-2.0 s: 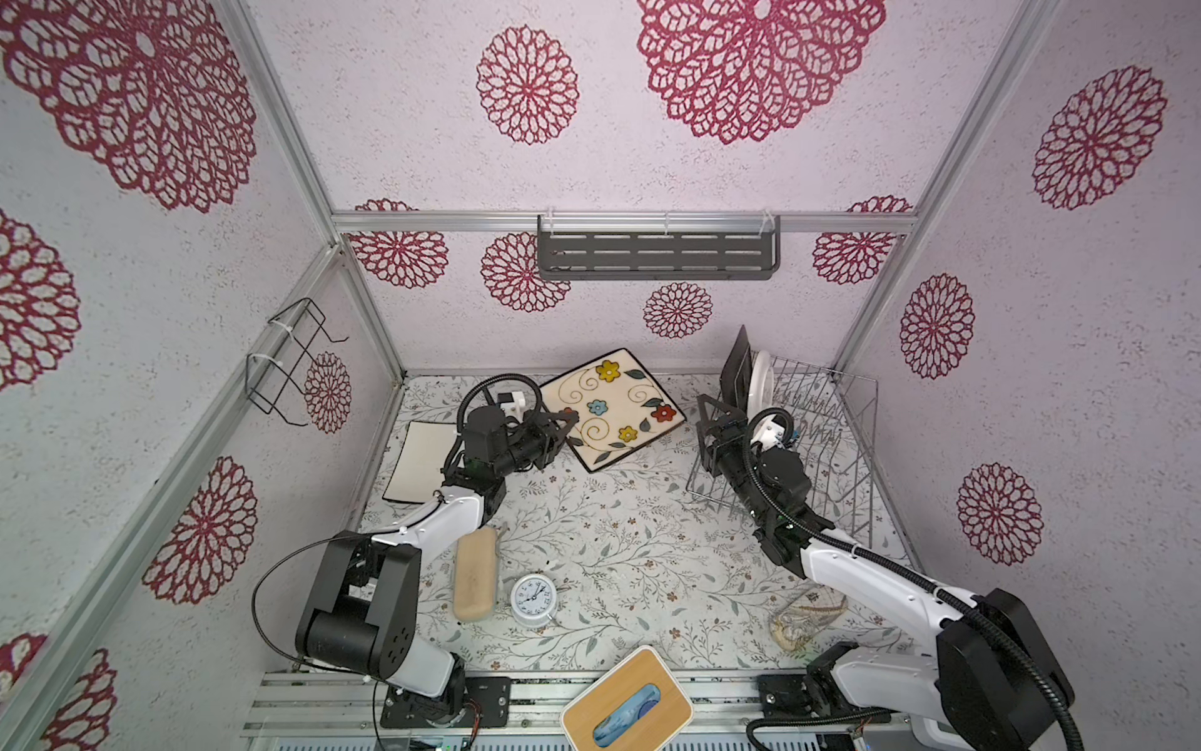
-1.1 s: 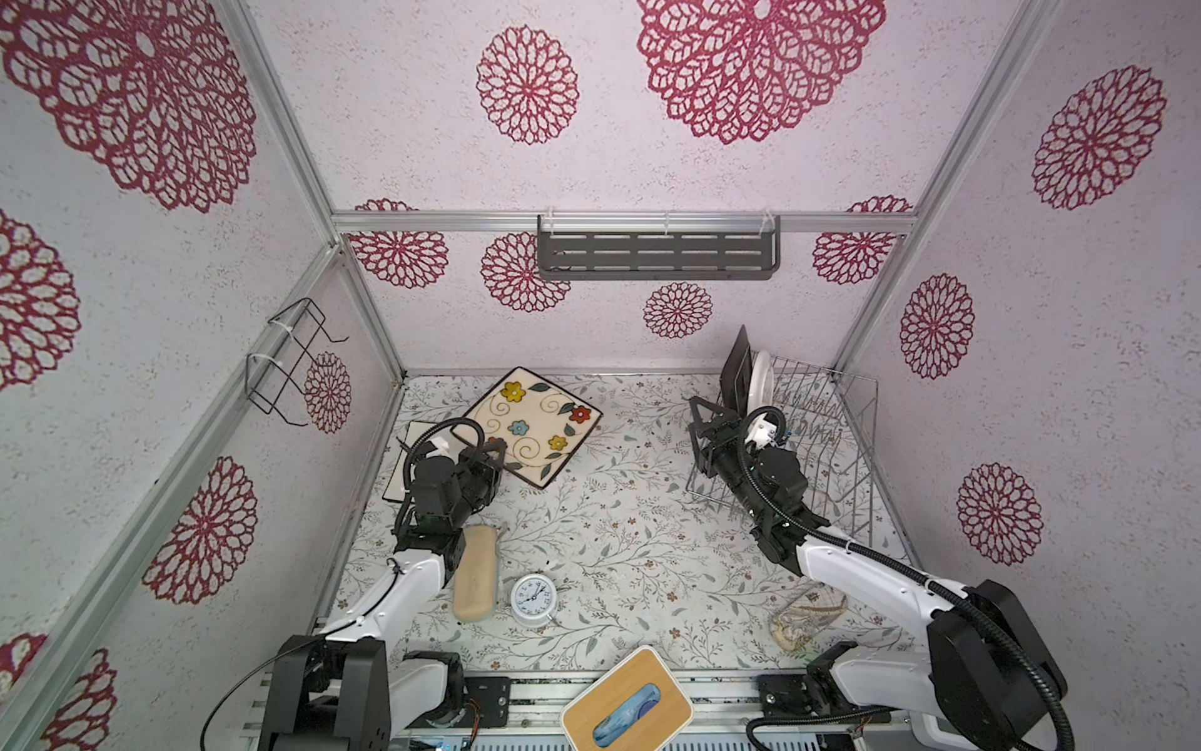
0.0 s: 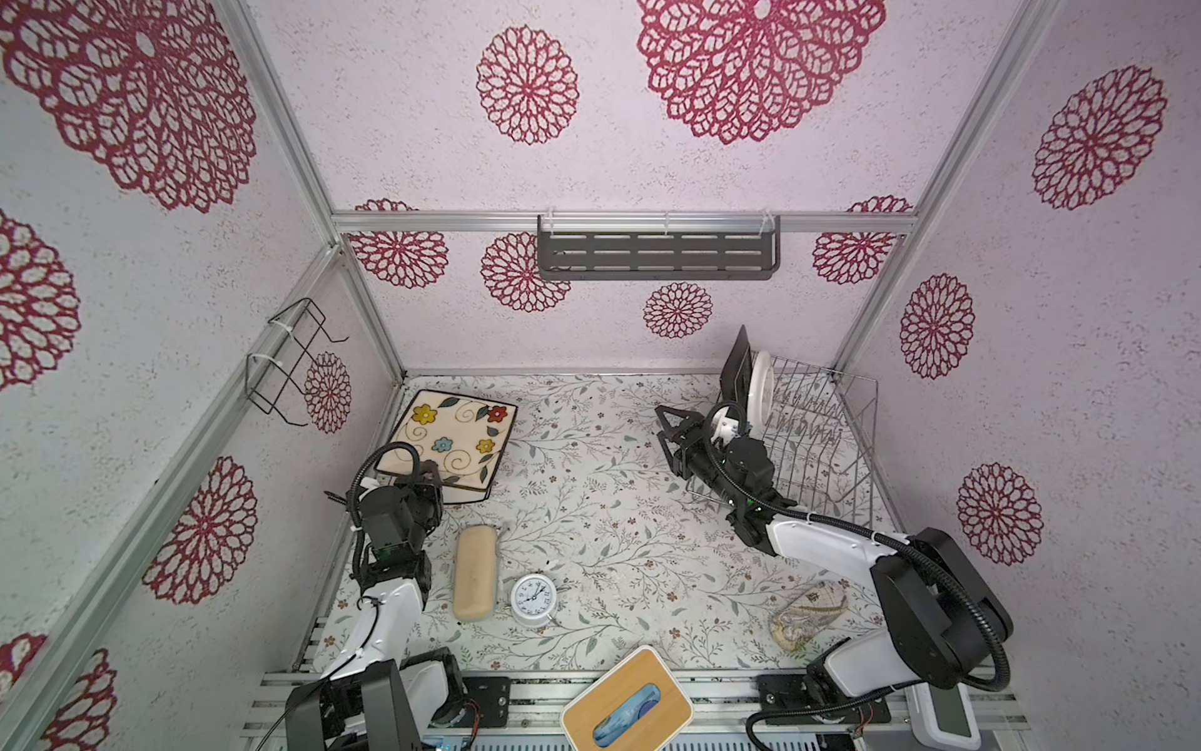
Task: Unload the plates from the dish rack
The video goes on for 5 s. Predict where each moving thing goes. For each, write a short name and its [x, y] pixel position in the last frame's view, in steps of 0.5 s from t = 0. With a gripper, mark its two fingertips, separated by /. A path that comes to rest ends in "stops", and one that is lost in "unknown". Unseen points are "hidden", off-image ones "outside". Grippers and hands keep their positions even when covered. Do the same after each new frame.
floral square plate: [448, 441] [440, 445] [436, 451] [432, 456] [435, 462] stops
robot's left gripper: [432, 467]/[431, 463] [422, 474]/[421, 469] [415, 479]/[414, 474] [416, 483]/[415, 478] [420, 491]/[419, 486] [419, 492]/[418, 487] [419, 493]/[419, 488] [421, 495]/[420, 490] [421, 494]/[420, 488] [421, 494]/[419, 480] [423, 498]/[421, 474]
robot's right gripper: [657, 409]/[658, 434] [639, 413]/[642, 437] [617, 418]/[622, 442] [603, 424]/[607, 447] stops

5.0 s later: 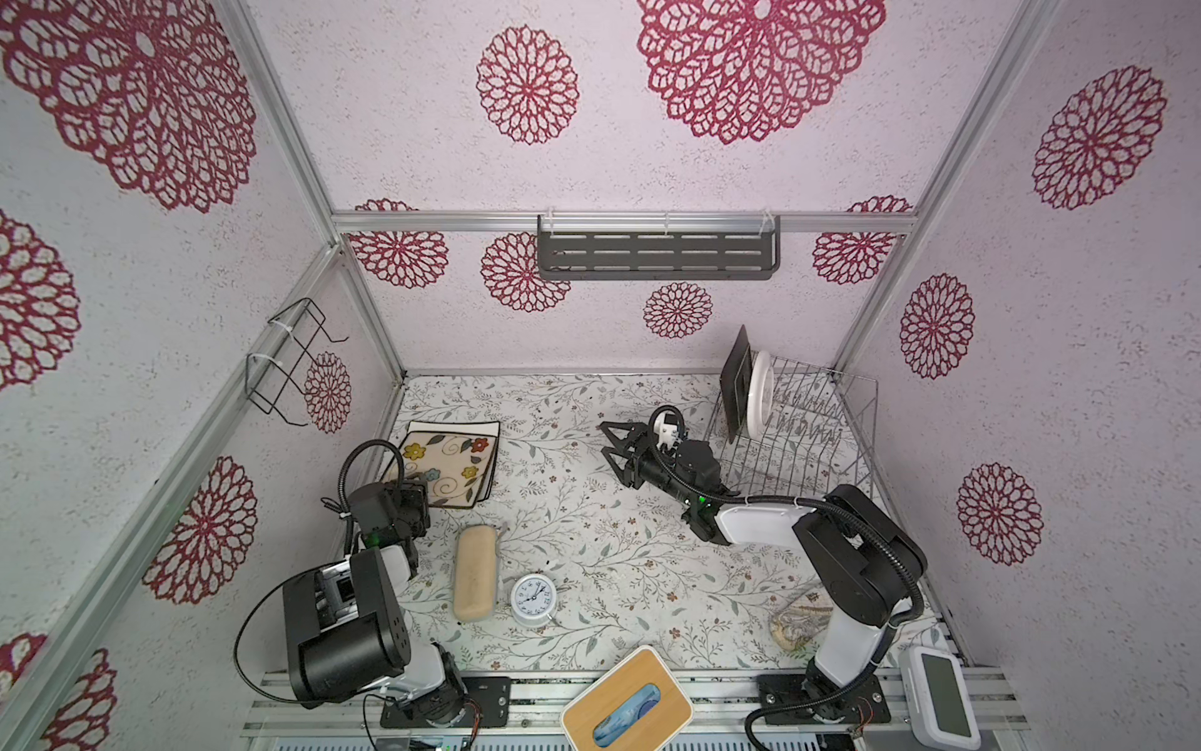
robot's left gripper: [423, 498]/[421, 474] [428, 496]/[427, 464] [431, 498]/[431, 460] [433, 499]/[434, 457] [436, 496]/[437, 454] [436, 497]/[438, 455] [436, 501]/[440, 458] [432, 504]/[439, 460] [434, 492]/[444, 449] [454, 481]/[473, 443] [478, 466]/[502, 431]
robot's right gripper: [600, 426]/[602, 450] [600, 426]/[602, 449] [601, 426]/[602, 449] [601, 426]/[602, 449] [601, 426]/[602, 449] [601, 425]/[602, 449] [602, 429]/[603, 452] [602, 432]/[604, 455] [601, 441]/[607, 463] [594, 441]/[610, 460] [625, 415]/[655, 429]

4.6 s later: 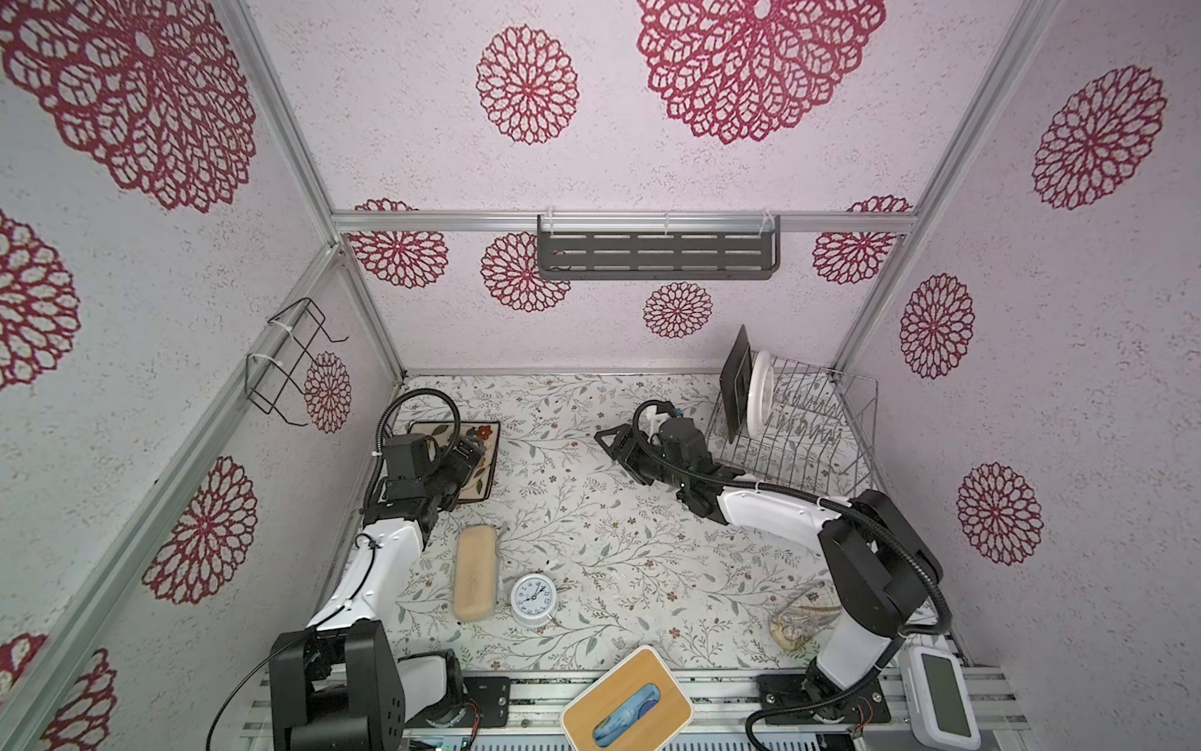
robot's left gripper: [461, 479]/[481, 441] [478, 461]/[503, 428] [478, 457]/[506, 425] [491, 455]/[518, 423] [494, 453]/[520, 421] [500, 455]/[525, 423] stops
robot's right gripper: [596, 437]/[615, 455] [635, 415]/[666, 427] [692, 388]/[738, 395] [719, 385]/[764, 389] [718, 379]/[753, 383] [723, 383]/[747, 386] [730, 381]/[749, 384] stops

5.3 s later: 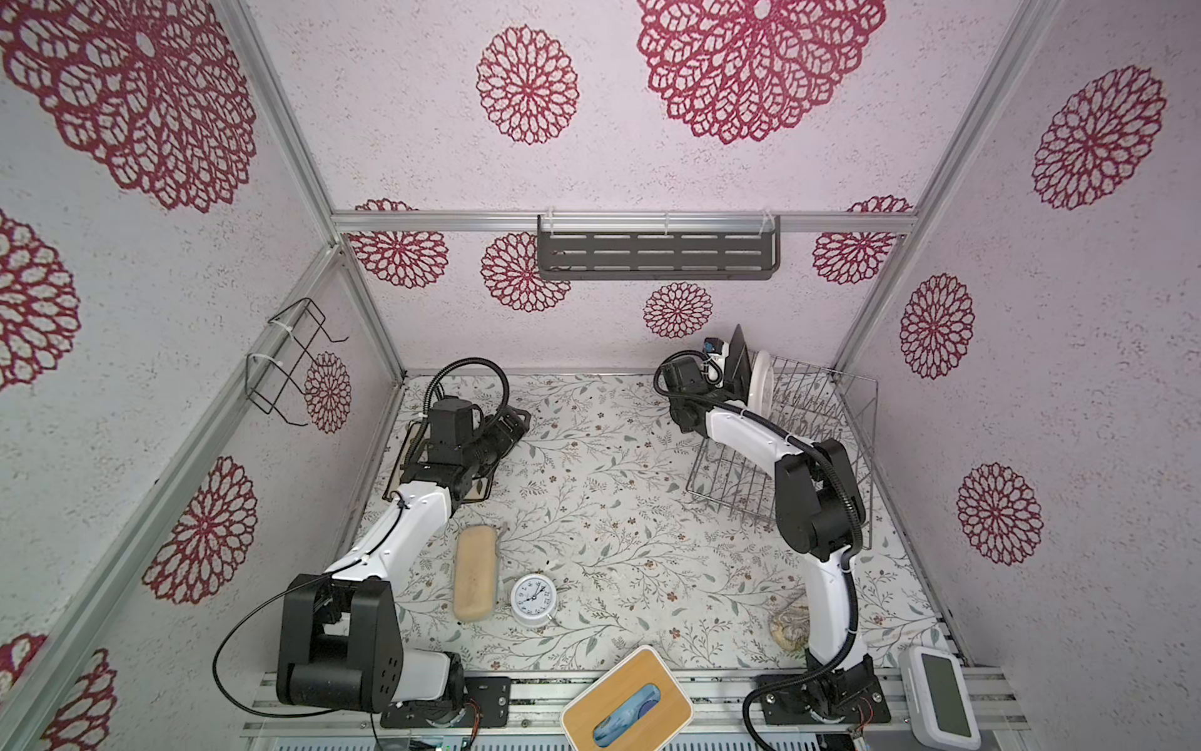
black square plate: [736, 379] [734, 372] [734, 364] [730, 359] [727, 354] [712, 353] [675, 385] [641, 412] [622, 416] [605, 417] [588, 427]
robot's left gripper: [504, 446]/[529, 415] [504, 446]/[529, 415] [504, 445]/[529, 413] [501, 443]/[527, 411] [499, 443]/[525, 411] [495, 440]/[520, 408] [495, 455]/[520, 423] [501, 466]/[523, 434] [511, 465]/[529, 433] [521, 465]/[535, 435] [523, 461]/[535, 436]
robot's right gripper: [731, 383]/[738, 384] [729, 377]/[735, 377] [728, 370]/[735, 371] [725, 365]/[732, 365] [721, 361]/[729, 362] [708, 366]/[717, 367] [683, 395]/[692, 395] [660, 421]/[668, 422] [654, 432]/[659, 435] [634, 426]/[638, 430] [617, 435]/[620, 439]

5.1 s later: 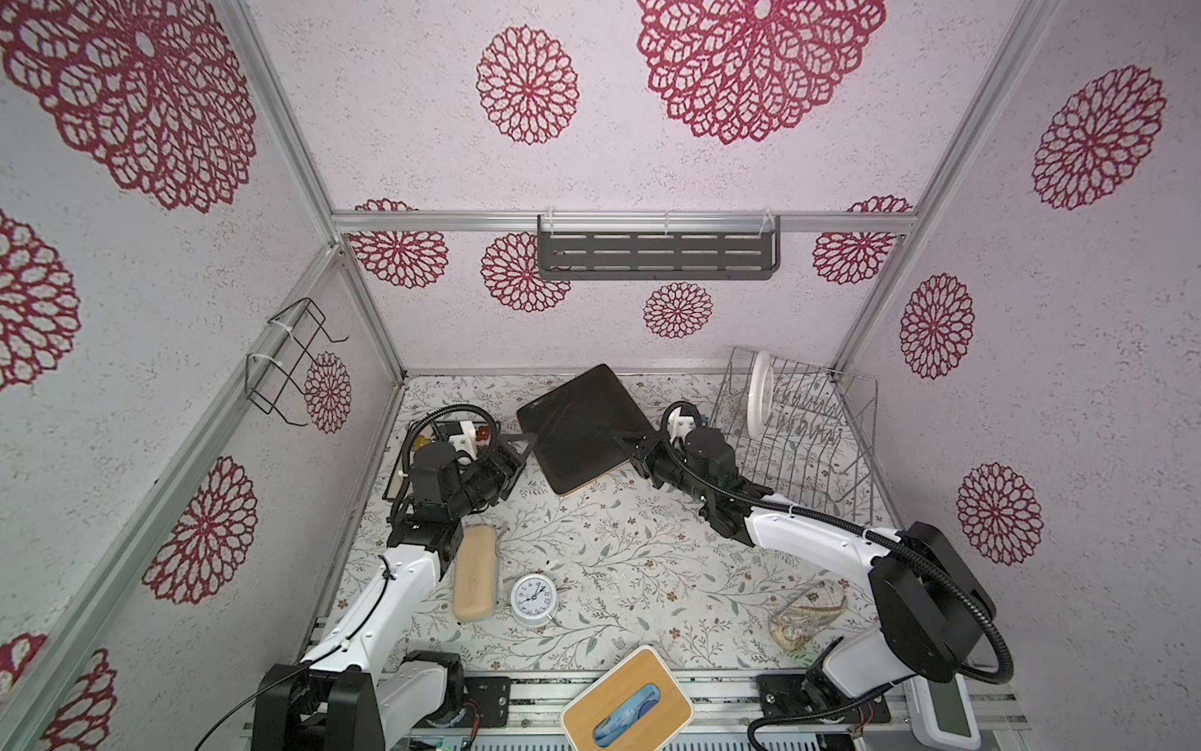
black square plate: [585, 428] [578, 422] [573, 427] [568, 432] [566, 432] [561, 430] [538, 422] [497, 421] [468, 435] [446, 446] [437, 456]
robot's left gripper: [524, 461]/[535, 437] [531, 454]/[537, 438] [532, 451]/[537, 440] [533, 449]/[536, 442] [533, 446]/[534, 442] [530, 445]/[532, 441] [505, 437]/[505, 432] [469, 437]/[468, 432] [440, 458]/[440, 454] [426, 471]/[426, 466] [417, 482]/[416, 477]
robot's right gripper: [616, 434]/[619, 439] [611, 430]/[613, 435] [606, 434]/[607, 439] [602, 438]/[604, 443] [602, 437]/[603, 442] [608, 416]/[609, 437] [634, 390]/[630, 414] [638, 378]/[633, 401] [631, 382]/[631, 406] [629, 391]/[632, 414] [628, 395]/[633, 418]

